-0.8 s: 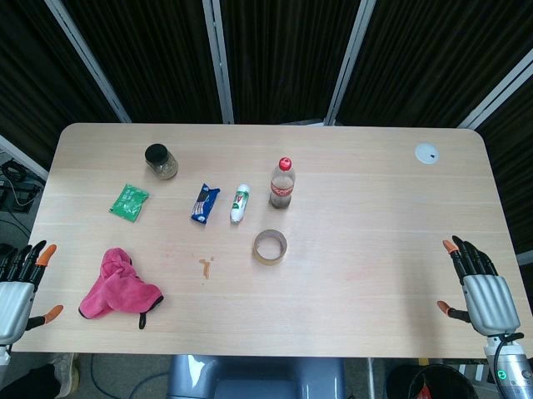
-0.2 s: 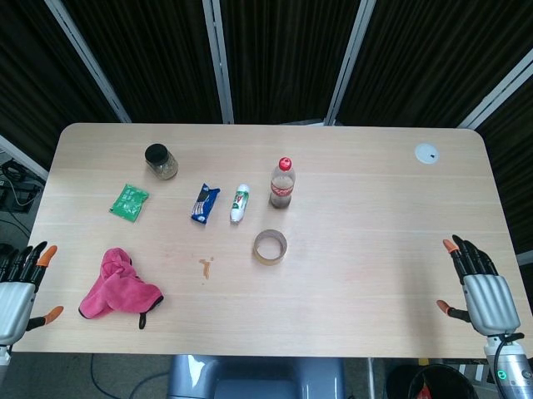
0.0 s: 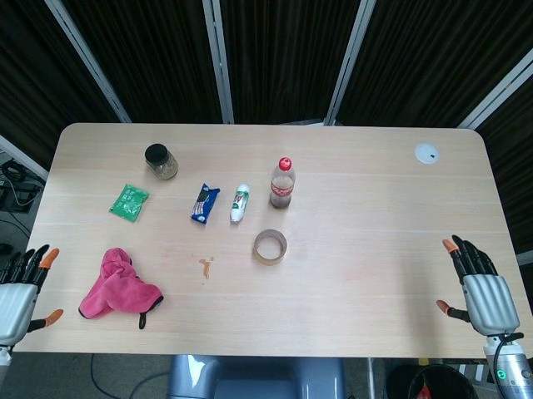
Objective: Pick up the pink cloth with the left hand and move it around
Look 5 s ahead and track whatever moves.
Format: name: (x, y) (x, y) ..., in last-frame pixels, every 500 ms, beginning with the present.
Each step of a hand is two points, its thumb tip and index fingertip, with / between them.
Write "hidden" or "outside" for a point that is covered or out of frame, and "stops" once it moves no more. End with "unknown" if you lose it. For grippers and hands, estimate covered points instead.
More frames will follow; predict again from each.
pink cloth: (120, 290) (120, 290) (120, 290) (121, 289) (124, 288) (130, 285) (142, 276) (170, 268) (199, 277) (221, 288) (215, 277)
left robot hand: (62, 311)/(57, 249) (70, 323)/(74, 263) (87, 315)/(93, 259) (103, 304)/(105, 249) (109, 297)/(113, 245) (114, 289)/(120, 250) (126, 278)/(133, 252) (160, 270)/(168, 243) (191, 283)/(200, 257) (216, 296)/(225, 271) (209, 280)/(218, 257)

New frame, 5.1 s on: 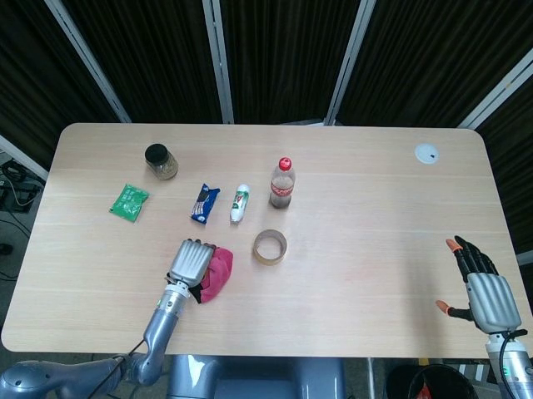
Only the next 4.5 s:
pink cloth: (210, 272) (179, 257) (207, 261) (229, 277) (211, 273) (148, 246) (121, 244) (125, 256) stops
left robot hand: (203, 274)/(212, 252) (172, 259)/(179, 236) (205, 263)/(214, 241) (227, 281)/(237, 258) (200, 275)/(209, 252) (135, 250)/(140, 224) (103, 249)/(109, 221) (107, 257)/(110, 217) (90, 269)/(85, 215) (68, 290)/(59, 231)

